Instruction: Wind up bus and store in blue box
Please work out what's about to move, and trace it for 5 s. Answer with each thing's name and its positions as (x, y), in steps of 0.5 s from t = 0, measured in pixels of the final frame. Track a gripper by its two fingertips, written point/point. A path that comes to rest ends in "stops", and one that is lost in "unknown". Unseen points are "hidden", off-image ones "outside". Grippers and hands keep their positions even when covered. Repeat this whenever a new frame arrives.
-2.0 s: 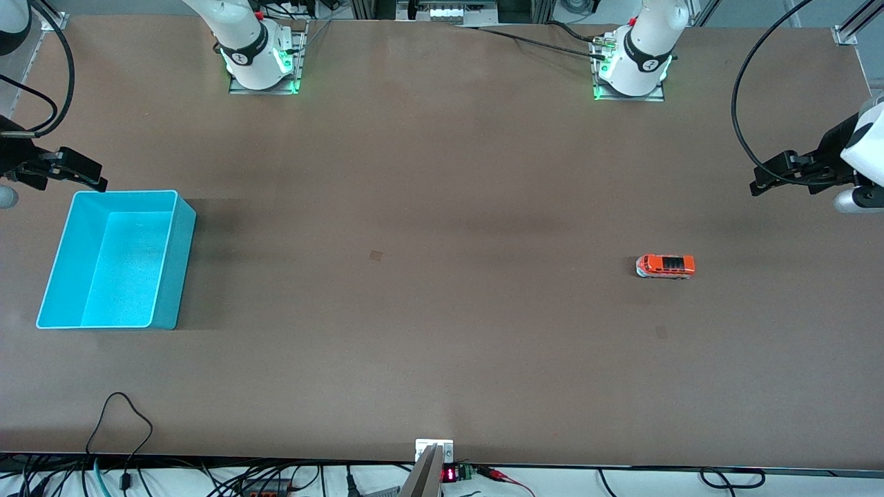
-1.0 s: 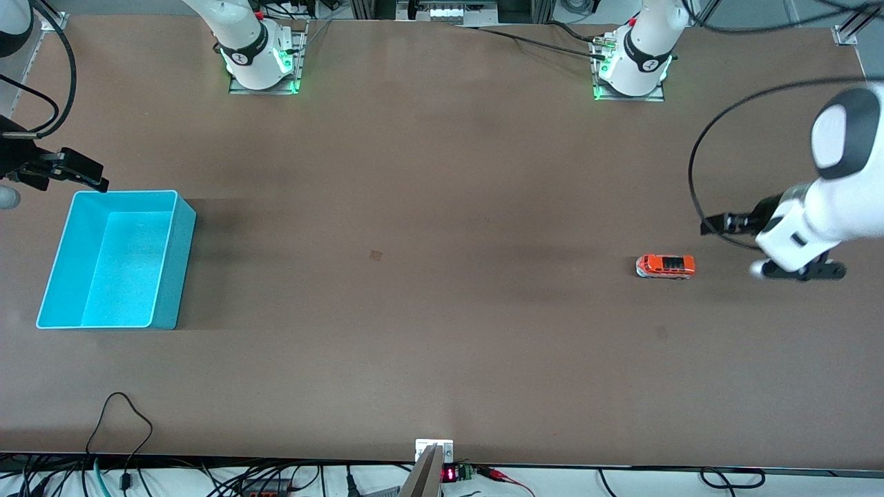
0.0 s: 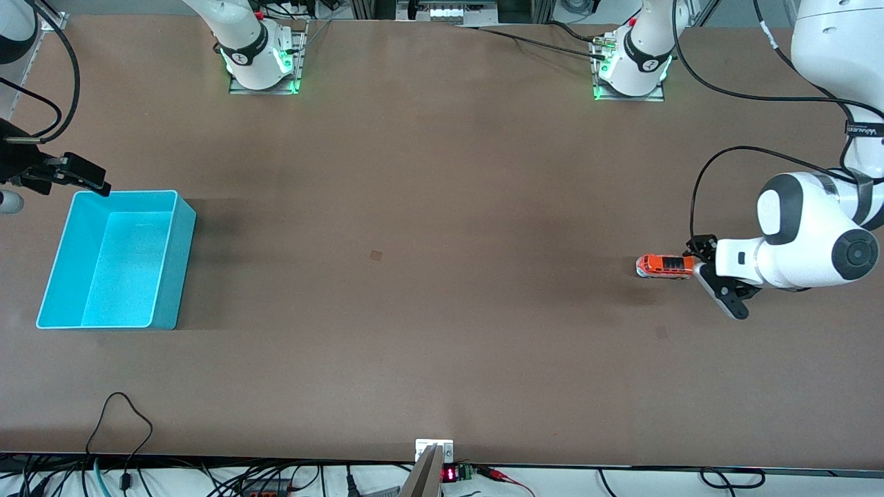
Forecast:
orange toy bus: (666, 266) (666, 266) (666, 266) (666, 266) (666, 266) (666, 266) (667, 269) (679, 269) (701, 268) (725, 266) (710, 262)
robot's left gripper: (685, 254)/(709, 285) (676, 249)/(685, 286) (673, 249)/(679, 284) (675, 248)/(679, 283) (672, 249)/(676, 284) (667, 253)/(670, 279) (668, 261)/(670, 280) (677, 261)/(680, 280) (708, 258)/(712, 277) (727, 258)/(730, 276) (728, 243)/(729, 278)
robot's right gripper: (51, 189)/(106, 192) (50, 190)/(105, 192) (50, 190)/(104, 193) (50, 190)/(104, 193) (46, 191)/(101, 194) (45, 191)/(100, 194) (48, 195)/(104, 197) (55, 200)/(112, 200) (51, 201)/(107, 203) (28, 200)/(86, 205) (21, 199)/(78, 204)

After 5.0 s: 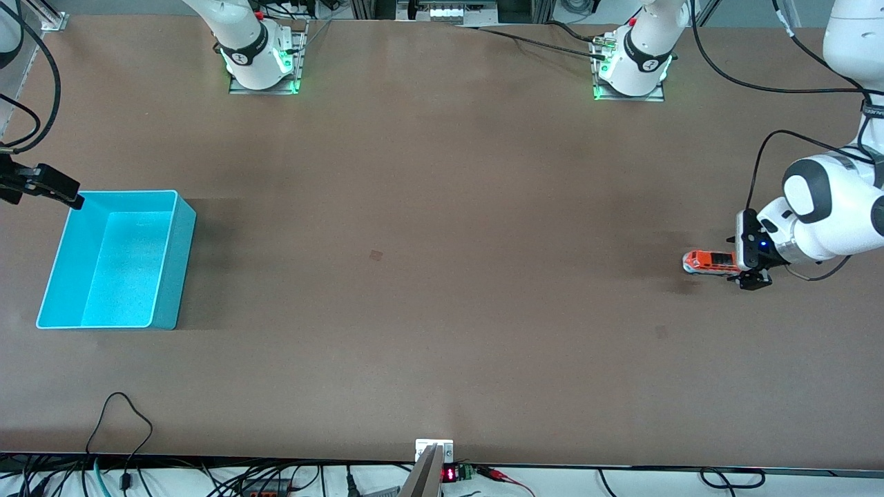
orange toy bus: (711, 262) (658, 258) (566, 253) (437, 245) (322, 237) (242, 233) (218, 232) stops
robot's left gripper: (728, 243)/(729, 278) (722, 238)/(718, 276) (691, 234)/(690, 275) (676, 243)/(689, 285) (690, 259)/(718, 297) (708, 269)/(754, 288) (746, 262)/(796, 262) (762, 235)/(815, 232) (761, 229)/(813, 226) (757, 224)/(809, 221) (749, 224)/(800, 222)
robot's right gripper: (21, 199)/(78, 204) (43, 201)/(95, 206) (66, 206)/(118, 209) (82, 206)/(132, 209) (93, 197)/(142, 200) (96, 198)/(145, 200) (104, 194)/(152, 189) (145, 201)/(186, 189) (182, 213)/(216, 188) (190, 230)/(209, 197) (195, 239)/(210, 206)

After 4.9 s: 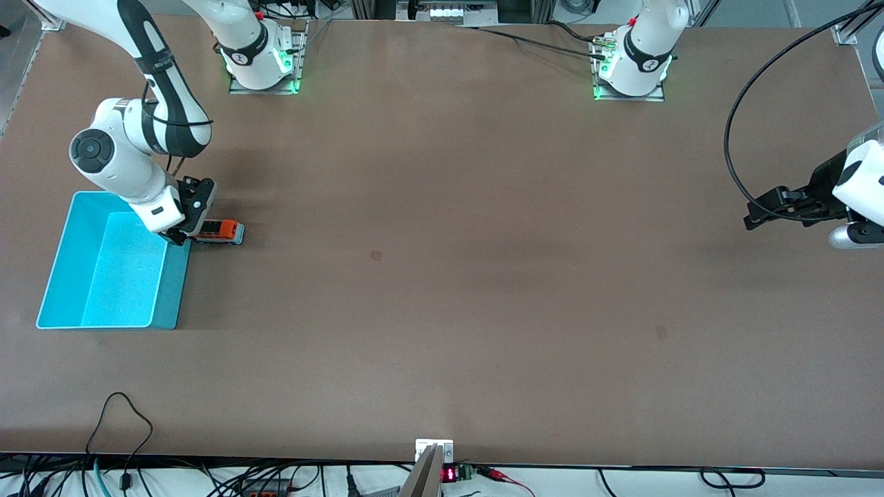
orange toy bus: (215, 232) (215, 232) (214, 234) (209, 240) (147, 244) (110, 244) (110, 251) (122, 254) (129, 249) stops
robot's left gripper: (749, 224)/(800, 222) (758, 218)/(811, 216) (758, 212)/(811, 210) (758, 212)/(811, 209) (758, 211)/(810, 209) (759, 211)/(812, 209) (760, 211)/(813, 208) (762, 211)/(814, 208) (754, 204)/(806, 202) stops
robot's right gripper: (194, 238)/(209, 205) (203, 245)/(217, 212) (223, 244)/(230, 226) (215, 251)/(227, 232) (148, 258)/(168, 242) (99, 254)/(122, 246) (105, 263)/(128, 259) (118, 264)/(139, 262) (126, 255)/(146, 255) (98, 257)/(136, 255) (43, 240)/(94, 232)

